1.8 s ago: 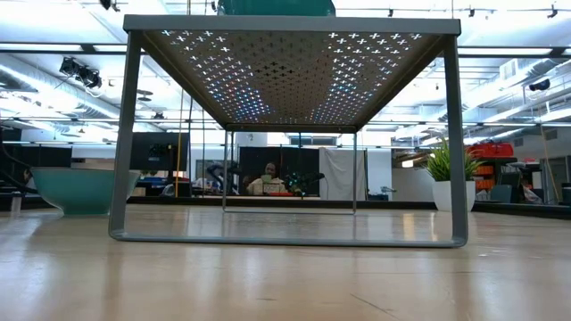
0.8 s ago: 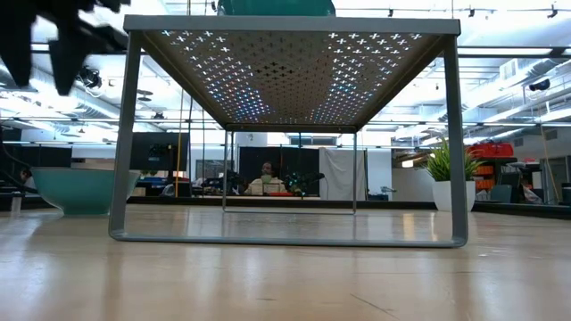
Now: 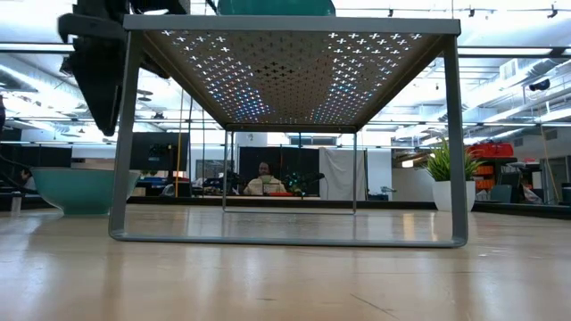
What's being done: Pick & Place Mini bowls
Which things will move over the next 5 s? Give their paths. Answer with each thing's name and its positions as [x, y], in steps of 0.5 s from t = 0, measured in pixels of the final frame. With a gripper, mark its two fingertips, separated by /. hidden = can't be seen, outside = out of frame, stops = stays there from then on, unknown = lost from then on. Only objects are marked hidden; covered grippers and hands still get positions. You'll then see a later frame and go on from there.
teal bowl: [86, 190] [86, 190] [86, 190] [86, 190] [77, 189] [66, 188] [62, 181] [82, 132] [108, 72] [134, 12] hidden
robot's left gripper: [118, 138]/[113, 130] [99, 137]/[96, 132] [52, 167]/[36, 167] [58, 184]/[36, 188] [46, 186]/[34, 188] [43, 186]/[41, 186] [41, 169]/[40, 169] [51, 139]/[50, 139] [76, 56]/[75, 55] outside outside

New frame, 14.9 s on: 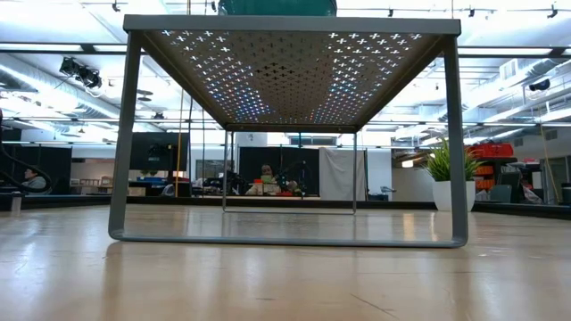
robot's left gripper: outside outside outside outside [244, 8]/[244, 8] [245, 5]/[245, 5] outside outside outside outside outside

